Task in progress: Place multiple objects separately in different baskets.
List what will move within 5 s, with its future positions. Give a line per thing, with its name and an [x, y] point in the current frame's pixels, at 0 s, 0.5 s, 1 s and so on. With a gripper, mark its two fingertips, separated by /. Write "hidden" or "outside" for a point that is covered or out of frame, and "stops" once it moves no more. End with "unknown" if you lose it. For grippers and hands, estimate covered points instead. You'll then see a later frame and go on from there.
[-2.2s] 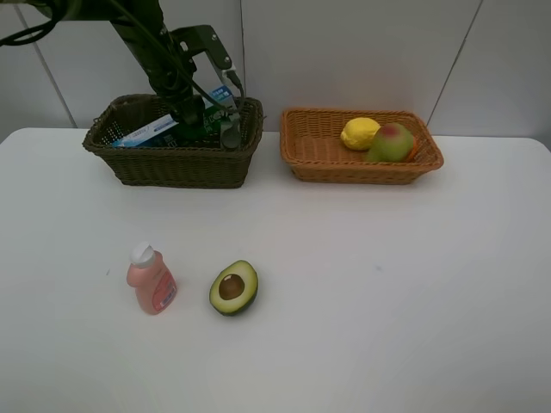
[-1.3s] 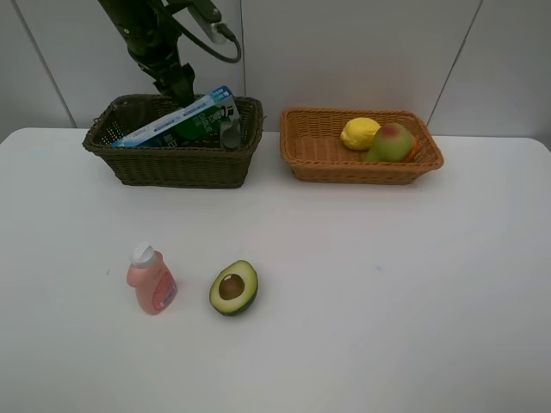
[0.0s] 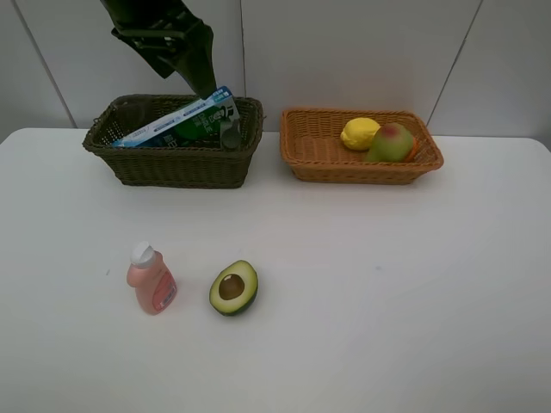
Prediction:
pink bottle with white cap: [152, 280] [152, 280] [152, 280] [152, 280] [152, 280] [152, 280] [152, 276] [153, 269] [154, 263] [155, 208] [151, 121]
black robot gripper: [165, 78]/[208, 98] [135, 159]/[177, 181] [130, 200]/[173, 223] [126, 240]/[169, 264] [123, 272]/[167, 296] [125, 274]/[169, 298] [129, 271]/[169, 293] [134, 265]/[167, 284] [138, 258]/[165, 275] [141, 204]/[165, 219] [143, 119]/[161, 132]

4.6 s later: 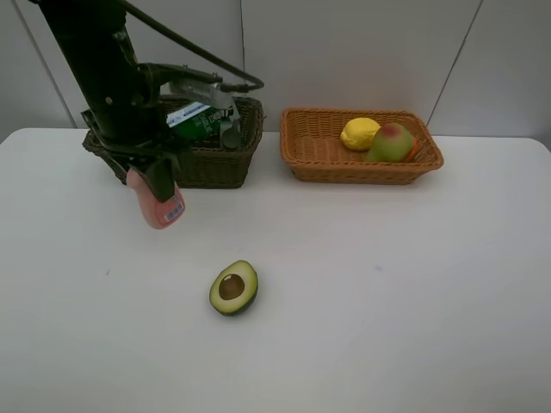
pink bottle with white cap: [155, 190] [150, 104] [170, 78] [188, 116] [185, 127] [185, 133] [189, 137] [192, 140] stops
black robot gripper: [141, 187]/[165, 202] [143, 101]/[160, 114] [164, 84]/[177, 96] [183, 122]/[197, 135] [182, 130]/[195, 143] [183, 135]/[196, 148] [184, 138]/[199, 152] [179, 138]/[200, 154] [173, 131]/[201, 149] [171, 119]/[201, 136] [171, 120]/[202, 141]

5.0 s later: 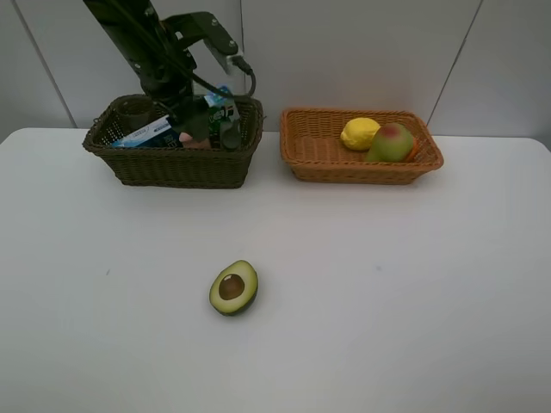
black robot gripper: [170, 120]/[202, 141] [185, 149]/[223, 172] [199, 196]/[245, 219] [209, 251]/[262, 273] [210, 273]/[267, 292] [206, 280]/[263, 296] [204, 286]/[261, 301] [201, 292]/[258, 308] [200, 295]/[257, 311] [200, 295]/[256, 311] [201, 295]/[250, 310]

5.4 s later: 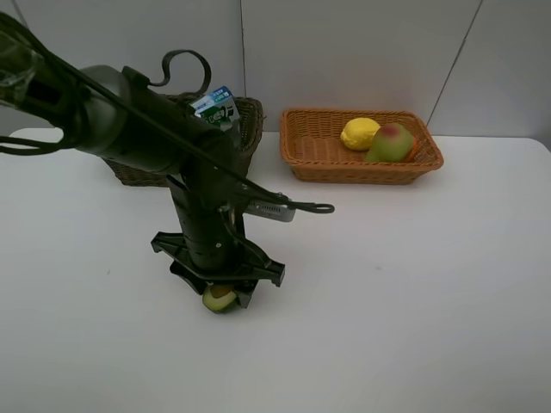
avocado half: [224, 286] [240, 253] [295, 148] [325, 113] [339, 98] [336, 106] [331, 117] [327, 126] [328, 136] [329, 141] [329, 141]
black robot gripper: [201, 295]/[244, 308] [216, 262]/[261, 276] [272, 158]/[316, 169] [307, 125]/[345, 134] [326, 112]/[359, 120] [325, 123]/[355, 130] [321, 133]/[352, 137] [318, 140]/[353, 139] [316, 142]/[353, 140] [316, 137]/[352, 137] [306, 122]/[334, 130]

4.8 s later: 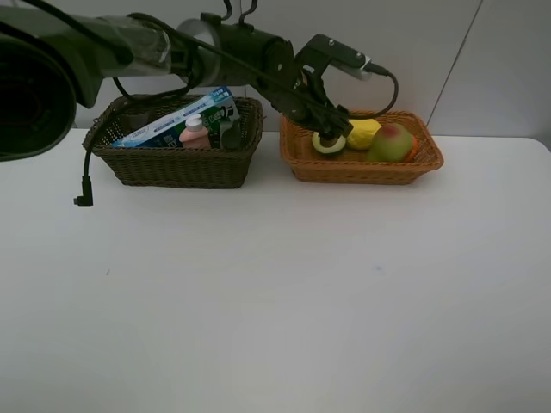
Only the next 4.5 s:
black robot gripper: [316, 132]/[350, 133] [295, 114]/[317, 128] [232, 139]/[263, 156] [108, 200]/[164, 203] outside outside outside outside outside outside

